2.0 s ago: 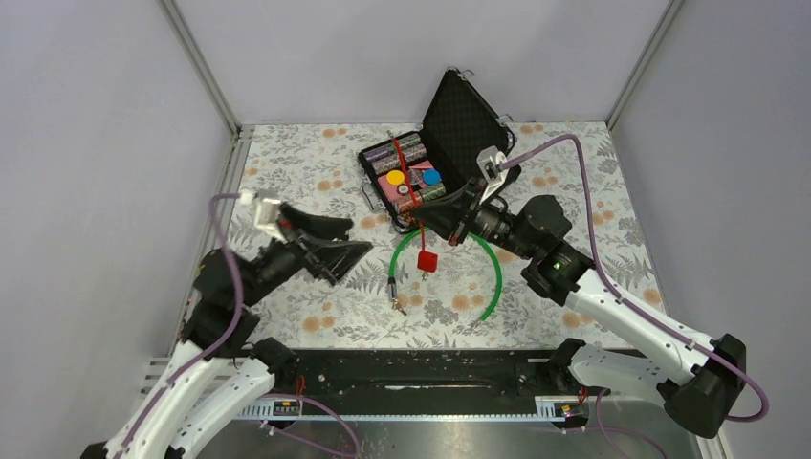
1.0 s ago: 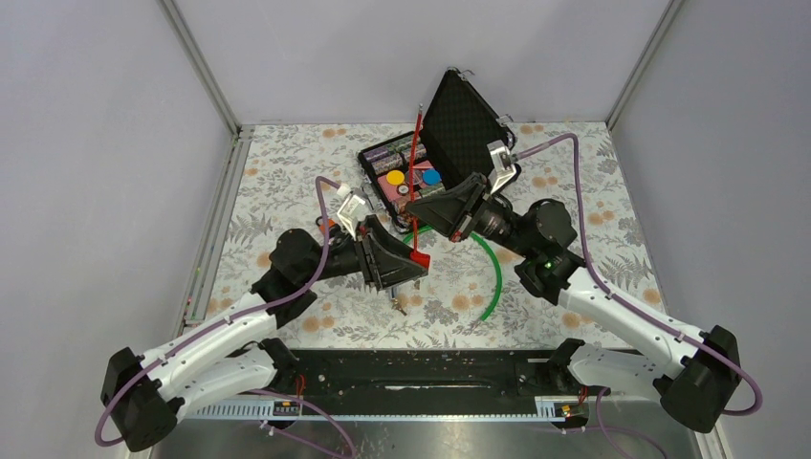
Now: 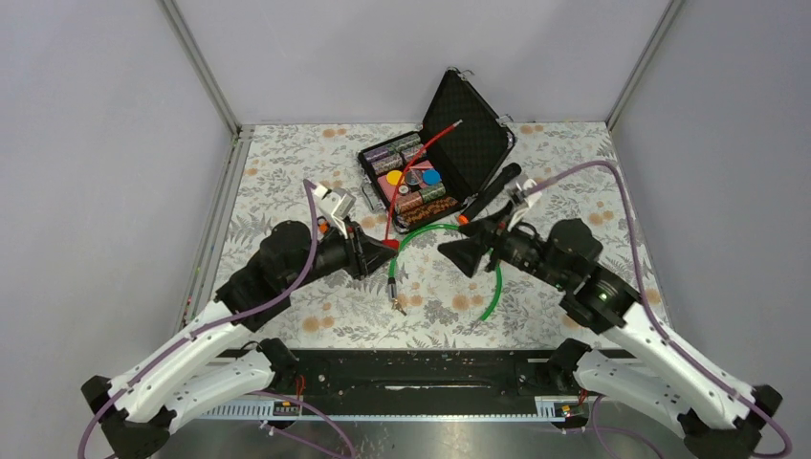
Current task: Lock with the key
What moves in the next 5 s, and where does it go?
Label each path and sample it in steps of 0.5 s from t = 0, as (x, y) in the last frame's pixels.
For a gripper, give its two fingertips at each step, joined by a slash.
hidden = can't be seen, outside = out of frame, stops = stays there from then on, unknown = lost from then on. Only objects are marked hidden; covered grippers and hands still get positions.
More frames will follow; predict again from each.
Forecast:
red cable padlock: (412, 181) (421, 206) (421, 223) (415, 229) (410, 224) (400, 220) (398, 217) (398, 220) (398, 226) (395, 234) (391, 234)
robot's left gripper: (392, 248)/(397, 251) (382, 256)/(388, 260) (387, 265)/(391, 270) (386, 266)/(390, 271) (391, 259)/(395, 263) (402, 249)/(406, 254) (407, 242)/(410, 248) (407, 247)/(410, 253) stops
robot's right gripper: (439, 244)/(458, 226) (482, 224)/(511, 196) (461, 226)/(481, 188) (463, 214)/(472, 188) (452, 215)/(452, 215) (404, 211)/(404, 211) (396, 202)/(396, 202) (396, 206)/(396, 206) (397, 212)/(397, 212) (394, 223)/(394, 223) (394, 225)/(394, 225)

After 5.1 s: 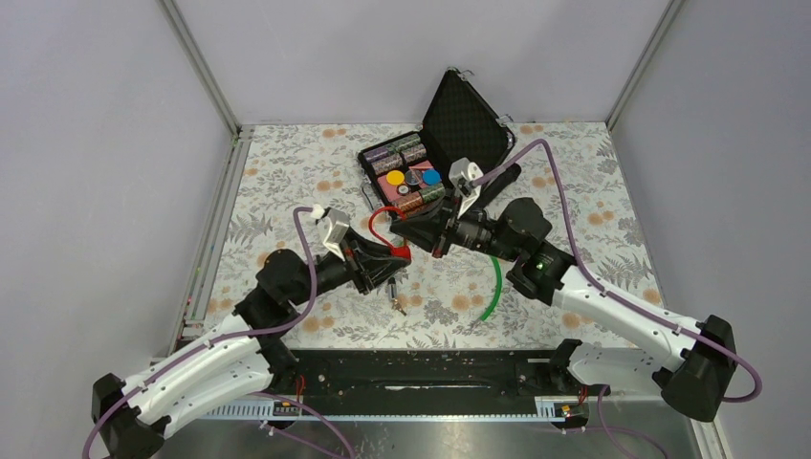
red cable padlock: (390, 235) (388, 236) (384, 229) (378, 214) (376, 206) (376, 204) (374, 203) (371, 203) (365, 202) (357, 200) (359, 205)
small keys of red padlock: (402, 274) (400, 275) (397, 269) (394, 255) hidden hidden hidden hidden hidden (383, 241) hidden
robot's left gripper: (405, 251)/(408, 256) (403, 254)/(406, 260) (401, 256)/(405, 261) (392, 235)/(396, 239) (390, 224)/(392, 227) (400, 231)/(401, 235) (397, 231)/(397, 236) (396, 231)/(396, 236) (391, 227)/(394, 229) (380, 218)/(384, 221) (386, 232)/(389, 237)
robot's right gripper: (390, 227)/(390, 227) (388, 230)/(388, 230) (392, 234)/(393, 232) (410, 254)/(426, 234) (397, 269)/(405, 251) (384, 257)/(382, 240) (385, 251)/(379, 241) (385, 249)/(385, 249) (388, 241)/(388, 241) (395, 269)/(408, 246) (382, 267)/(388, 244)

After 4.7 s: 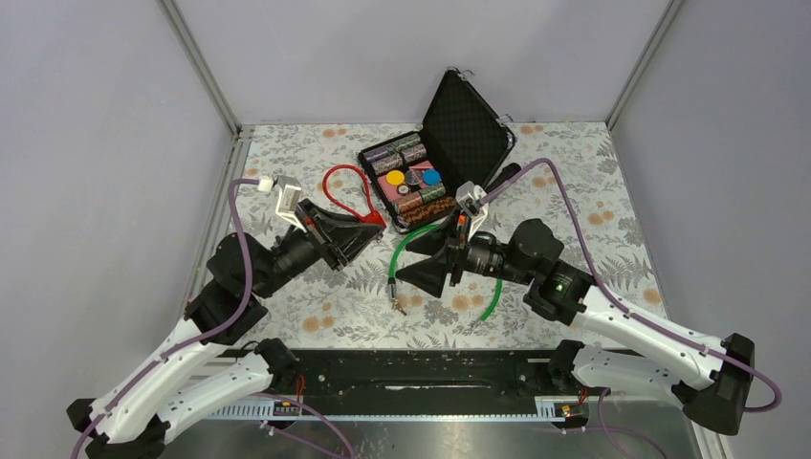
red cable padlock: (354, 199) (363, 208) (364, 211) (354, 225) (350, 227) (350, 231) (351, 235) (352, 235) (355, 235) (366, 235) (377, 226)
robot's left gripper: (379, 221)/(383, 224) (389, 236)/(392, 241) (387, 234)/(389, 239) (374, 243)/(377, 247) (376, 240)/(380, 242) (379, 242)/(383, 245) (373, 246)/(377, 250) (375, 249)/(379, 252) (374, 248)/(378, 250) (385, 251)/(389, 254) (394, 242)/(397, 245)
robot's right gripper: (396, 271)/(405, 246) (377, 261)/(380, 241) (375, 251)/(375, 251) (374, 260)/(374, 259) (374, 259)/(374, 258) (379, 265)/(379, 264) (373, 270)/(373, 269) (377, 274)/(377, 273) (378, 272)/(378, 271) (389, 275)/(389, 274) (397, 264)/(397, 263)

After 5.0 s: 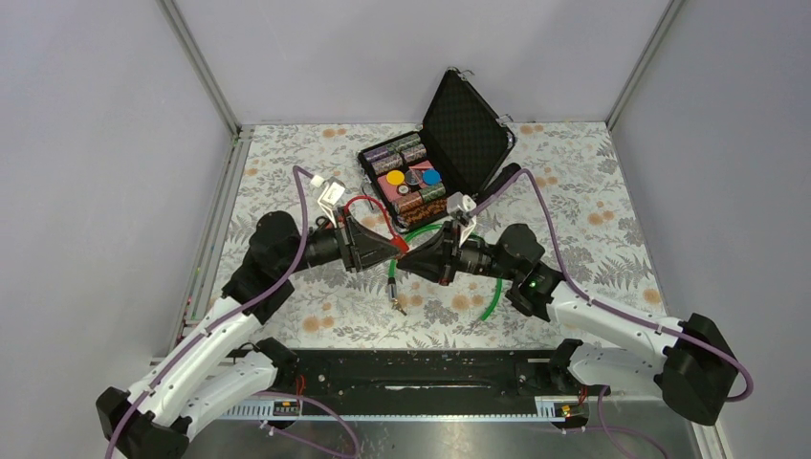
red cable padlock: (378, 224) (378, 224) (379, 224) (379, 228) (379, 229) (380, 231) (380, 232) (381, 236) (378, 226) (372, 209) (351, 243)
small keys of red padlock: hidden hidden (414, 256) hidden hidden hidden hidden hidden (408, 249) (404, 235) (374, 267)
robot's left gripper: (396, 242)/(399, 244) (389, 209)/(391, 215) (402, 235)/(403, 241) (401, 242)/(402, 248) (400, 246)/(401, 252) (399, 245)/(401, 252) (399, 245)/(401, 252) (400, 246)/(401, 253) (402, 249)/(403, 255) (399, 223)/(401, 229) (359, 253)/(365, 253)
robot's right gripper: (397, 264)/(398, 263) (407, 296)/(414, 277) (401, 268)/(411, 243) (394, 267)/(397, 247) (391, 261)/(392, 249) (390, 267)/(391, 259) (391, 267)/(392, 257) (393, 266)/(393, 263) (405, 273)/(406, 270) (402, 278)/(402, 275) (390, 265)/(392, 263)

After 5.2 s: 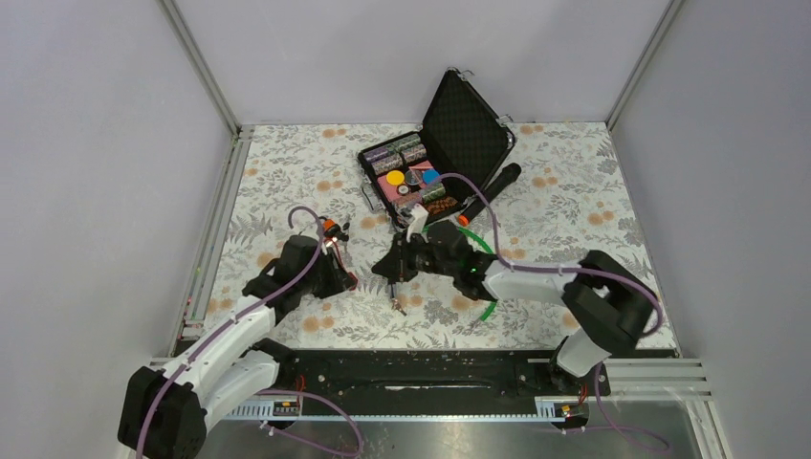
red cable padlock: (340, 265) (330, 278) (328, 284) stops
robot's left gripper: (349, 283)/(354, 281) (338, 297)/(344, 294) (311, 295)/(332, 280) (304, 290)/(331, 271) (312, 282)/(341, 266) (325, 282)/(352, 268) (327, 280)/(354, 267) (353, 281)/(376, 274) (383, 279)/(405, 281) (401, 275)/(409, 276) (404, 274)/(406, 275)
robot's right gripper: (374, 268)/(376, 266) (352, 280)/(355, 278) (349, 292)/(358, 287) (376, 271)/(395, 264) (387, 278)/(406, 273) (385, 259)/(400, 257) (397, 261)/(401, 261) (411, 259)/(411, 259) (407, 261)/(407, 261) (403, 264)/(403, 264) (408, 253)/(427, 262)

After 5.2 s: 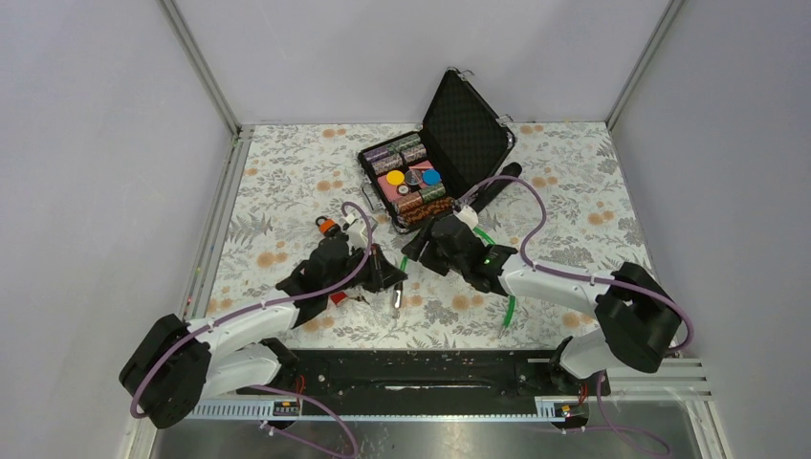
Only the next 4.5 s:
green cable lock: (455, 269) (453, 267) (451, 266) (439, 249) (422, 208) (422, 201) (423, 201) (425, 197) (430, 193) (439, 195)
robot's left gripper: (404, 274)/(405, 275) (399, 270)/(412, 275) (406, 274)/(409, 275) (403, 261)/(405, 262) (389, 223)/(391, 225) (383, 215)/(385, 218) (384, 215)/(386, 218) (383, 212)/(385, 215) (382, 212)/(384, 215) (410, 243)/(410, 246)
robot's right gripper: (404, 248)/(420, 257) (403, 248)/(404, 249) (402, 249)/(404, 250) (423, 254)/(441, 260) (456, 253)/(482, 253) (462, 250)/(487, 251) (449, 247)/(468, 251) (432, 246)/(443, 250) (436, 243)/(438, 244) (438, 224)/(439, 225)

